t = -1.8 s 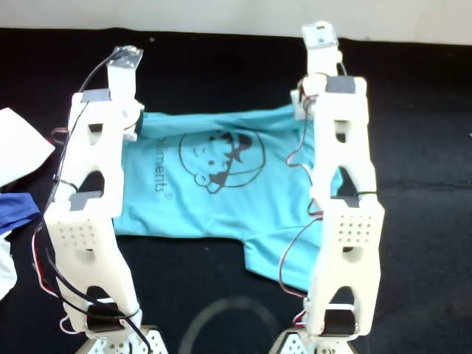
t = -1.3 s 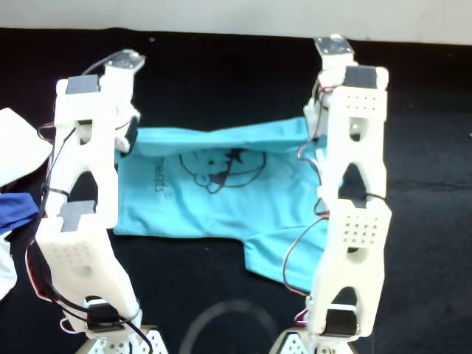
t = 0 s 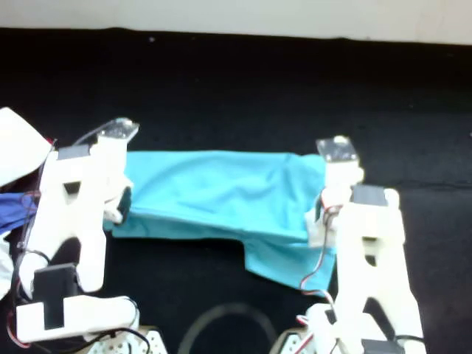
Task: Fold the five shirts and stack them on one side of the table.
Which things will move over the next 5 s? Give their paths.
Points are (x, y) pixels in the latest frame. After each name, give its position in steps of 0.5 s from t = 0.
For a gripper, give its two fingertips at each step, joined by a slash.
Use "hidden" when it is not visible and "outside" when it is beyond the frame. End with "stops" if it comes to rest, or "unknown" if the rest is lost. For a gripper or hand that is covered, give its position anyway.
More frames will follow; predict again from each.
turquoise T-shirt: (230, 207) (230, 208) (230, 208) (230, 208) (230, 209) (230, 209) (230, 209) (231, 204) (231, 193) (232, 183) (233, 174)
left gripper: (121, 223)/(117, 222) (125, 227)/(120, 226) (121, 225)/(116, 223) (124, 226)/(116, 222) (134, 232)/(119, 224) (128, 210)/(111, 203) (136, 183)/(121, 179) (146, 173)/(137, 170) (139, 159)/(132, 157) (130, 146)/(120, 144) (123, 139)/(110, 137)
right gripper: (312, 244)/(316, 244) (310, 251)/(314, 251) (312, 240)/(317, 240) (315, 237)/(322, 236) (316, 247)/(327, 242) (319, 235)/(332, 229) (308, 204)/(325, 199) (301, 180)/(311, 178) (302, 158)/(310, 157) (305, 138)/(317, 136) (305, 129)/(319, 127)

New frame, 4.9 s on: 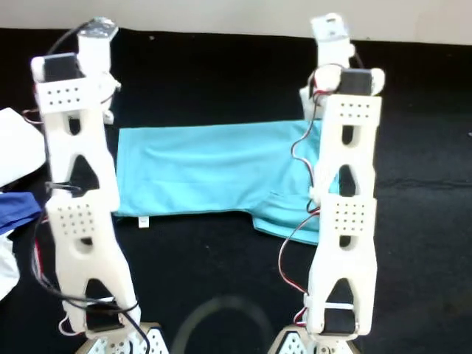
left gripper: (123, 135)/(110, 133) (123, 156)/(112, 154) (123, 178)/(114, 175) (122, 195)/(115, 192) (122, 195)/(115, 192) (124, 189)/(117, 187) (132, 163)/(126, 162) (140, 137)/(135, 137) (141, 131)/(135, 131) (135, 135)/(126, 135) (125, 158)/(112, 155)
right gripper: (307, 122)/(322, 119) (296, 159)/(308, 156) (285, 195)/(294, 192) (276, 226)/(283, 222) (274, 229)/(281, 226) (275, 224)/(282, 221) (287, 184)/(293, 181) (299, 143)/(305, 142) (304, 124)/(311, 124) (309, 118)/(321, 118) (315, 125)/(327, 124)

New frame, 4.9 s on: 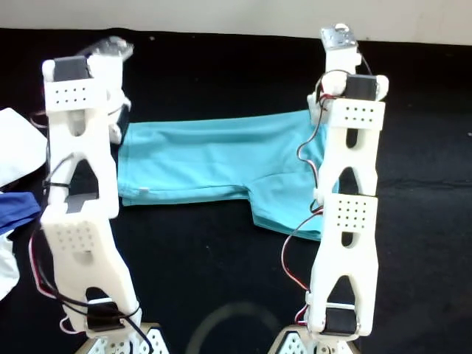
left gripper: (125, 148)/(111, 146) (128, 195)/(117, 192) (132, 198)/(123, 196) (132, 199)/(124, 197) (131, 198)/(123, 196) (134, 202)/(126, 200) (134, 198)/(128, 196) (132, 195)/(126, 194) (133, 187)/(127, 187) (134, 198)/(128, 198) (134, 202)/(128, 202)
right gripper: (313, 125)/(326, 125) (321, 122)/(333, 121) (308, 164)/(325, 159) (314, 183)/(331, 177) (325, 196)/(339, 190) (310, 215)/(326, 208) (322, 215)/(331, 210) (331, 212)/(339, 208) (324, 208)/(336, 203) (319, 215)/(329, 210) (302, 224)/(313, 217)

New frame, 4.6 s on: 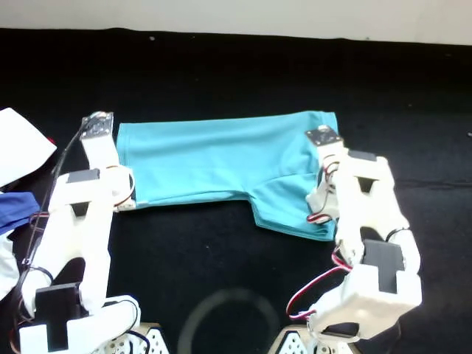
turquoise T-shirt: (235, 167) (235, 167) (235, 167) (235, 167) (236, 168) (234, 164) (229, 158) stops
right gripper: (318, 217)/(327, 212) (298, 226)/(309, 219) (278, 236)/(291, 226) (275, 234)/(284, 226) (285, 232)/(290, 228) (294, 204)/(299, 201) (290, 165)/(295, 162) (289, 135)/(299, 131) (285, 155)/(296, 151) (268, 165)/(279, 162) (260, 153)/(271, 149)

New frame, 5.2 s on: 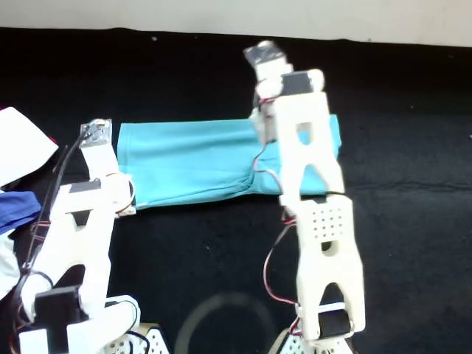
turquoise T-shirt: (229, 158) (229, 158) (229, 158) (229, 158) (186, 159) (188, 159) (216, 157) (231, 154) (232, 153) stops
left gripper: (134, 203)/(128, 203) (122, 170)/(117, 171) (130, 169)/(125, 169) (138, 169)/(133, 168) (91, 170)/(87, 170) (127, 159)/(122, 158) (217, 147)/(212, 146) (262, 142)/(257, 140) (279, 140)/(265, 133) (237, 132)/(223, 128) (263, 170)/(253, 164)
right gripper: (263, 143)/(274, 139) (308, 131)/(319, 128) (325, 177)/(335, 176) (342, 224)/(352, 225) (348, 256)/(355, 258) (345, 268)/(352, 270) stops

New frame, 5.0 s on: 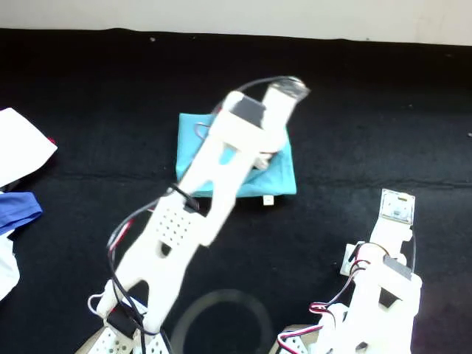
turquoise T-shirt: (235, 153) (235, 153) (235, 153) (235, 153) (235, 153) (235, 153) (236, 154) (237, 154) (292, 139) (353, 121) (383, 114)
left gripper: (263, 170)/(253, 164) (270, 161)/(261, 155) (235, 158)/(224, 153) (179, 165)/(169, 163) (122, 198)/(112, 199) (115, 234)/(108, 235) (120, 244)/(112, 245) stops
right gripper: (344, 269)/(351, 271) (345, 268)/(352, 271) (351, 264)/(358, 266) (344, 241)/(353, 242) (308, 189)/(323, 189) (271, 152)/(293, 151) (259, 146)/(280, 145) (257, 157)/(267, 156) (316, 144)/(323, 145) (378, 129)/(384, 130) (402, 125)/(407, 126)

